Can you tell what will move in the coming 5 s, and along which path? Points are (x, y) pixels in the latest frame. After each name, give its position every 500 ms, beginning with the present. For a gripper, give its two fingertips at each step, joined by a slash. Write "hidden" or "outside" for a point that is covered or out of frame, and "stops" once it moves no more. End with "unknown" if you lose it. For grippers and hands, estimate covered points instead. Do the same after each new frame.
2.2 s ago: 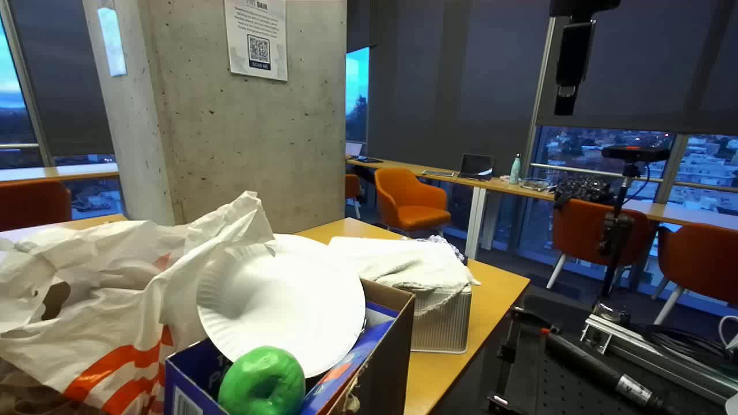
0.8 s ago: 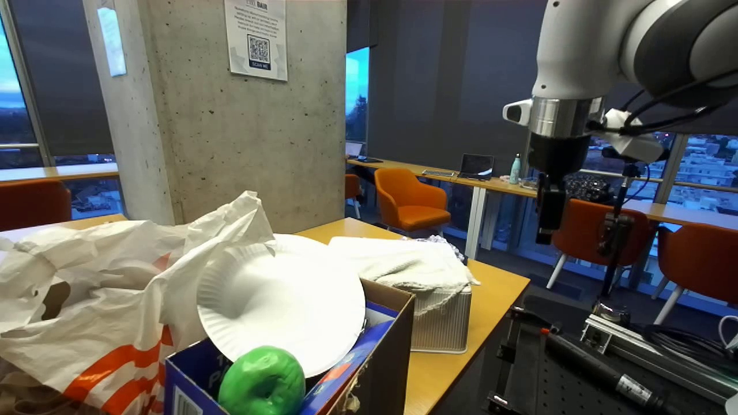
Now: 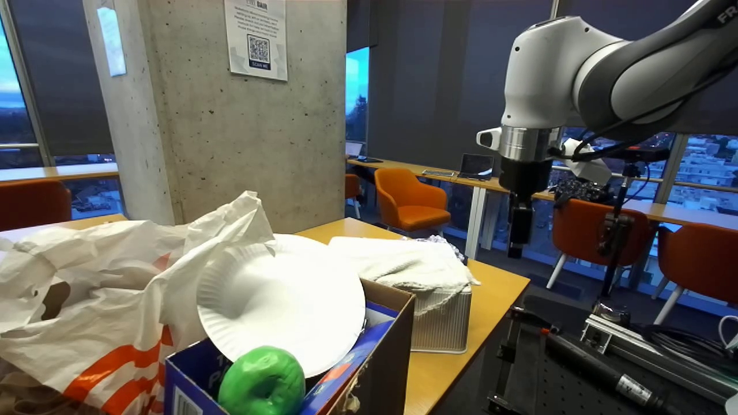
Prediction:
gripper: (512, 230)/(513, 255) (489, 226)/(491, 253) (455, 240)/(457, 267) (437, 249)/(437, 277) (426, 259)/(425, 288) (424, 260)/(423, 289) (422, 252)/(420, 280) (418, 250)/(415, 273) (413, 257)/(412, 264) (404, 247)/(404, 248) (392, 249)/(391, 250)

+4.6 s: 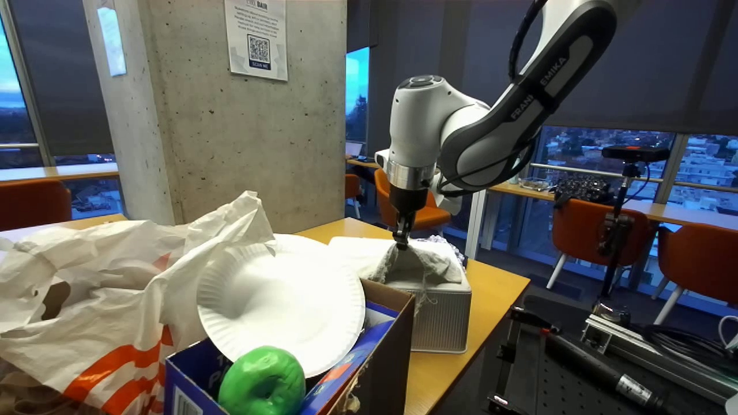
gripper: (402, 246)/(401, 247) (391, 250)/(391, 251) (403, 253)/(399, 268) (424, 249)/(421, 278) (466, 215)/(467, 245) (466, 215)/(469, 247) (468, 238)/(478, 274) (477, 265)/(492, 303) (466, 269)/(479, 307) (458, 276)/(470, 314) (450, 268)/(459, 305)

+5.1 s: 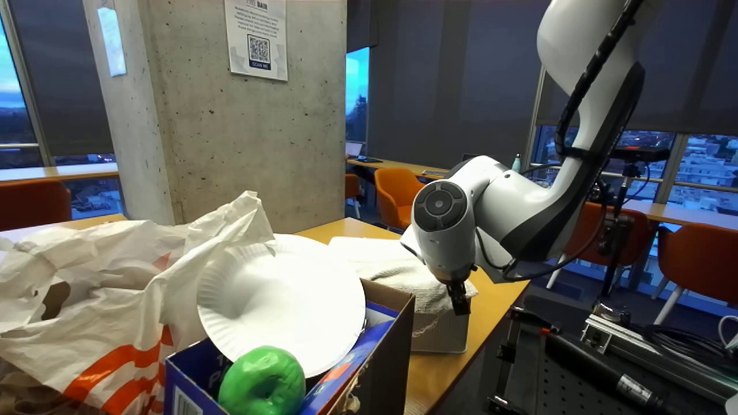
gripper: (449, 266)/(458, 303) (442, 267)/(450, 306) (445, 280)/(454, 319) (448, 273)/(458, 312) (445, 267)/(454, 304) (438, 264)/(445, 302) (435, 261)/(442, 299) (436, 250)/(443, 288) (437, 248)/(444, 287) (439, 251)/(446, 288) (444, 263)/(447, 280)

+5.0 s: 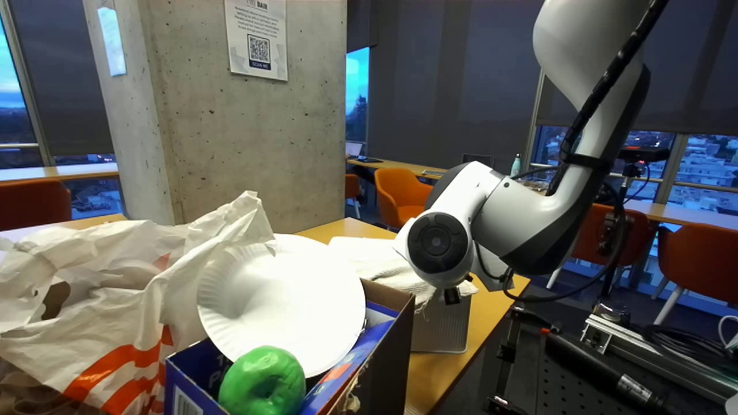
white towel: (404, 267) (404, 266) (405, 263) (403, 260) (404, 256) (407, 253) (403, 254) (401, 255) (398, 257) stops
gripper: (444, 263)/(447, 280) (446, 270)/(446, 272) (450, 241)/(450, 242) (465, 226)/(464, 227) (463, 212)/(463, 213) (446, 194)/(446, 195) (424, 202)/(424, 203) (410, 198)/(410, 199) (402, 197)/(398, 206) (405, 169)/(394, 190) (376, 154)/(362, 177)

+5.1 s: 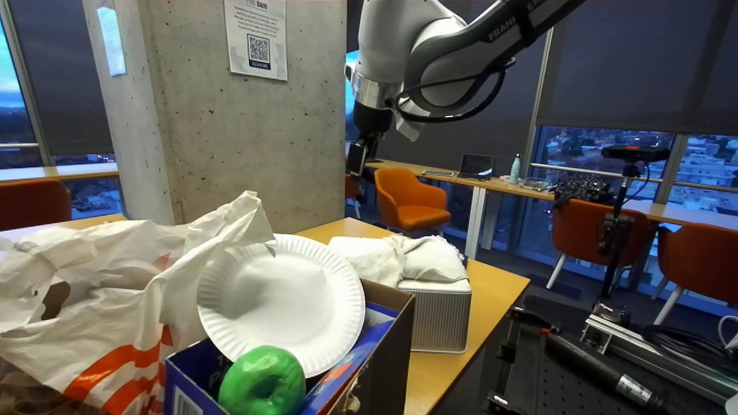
gripper: (370, 157)/(356, 179) (375, 195)/(365, 221) (389, 236)/(387, 267) (395, 258)/(399, 290) (397, 265)/(403, 298) (388, 267)/(394, 300) (384, 277)/(387, 294) (381, 278)/(381, 280) (368, 262)/(368, 264) (376, 235)/(376, 236) (390, 219)/(390, 221)

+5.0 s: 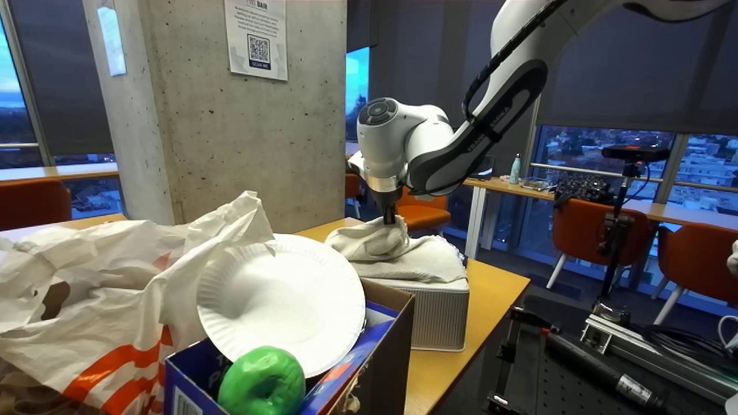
gripper: (390, 219)/(390, 221) (367, 209)/(367, 210) (339, 202)/(339, 203) (331, 204)/(332, 209) (345, 172)/(346, 191) (357, 179)/(350, 201) (375, 231)/(363, 252) (411, 251)/(399, 271) (413, 257)/(400, 277) (424, 259)/(412, 279) (425, 260)/(413, 278)

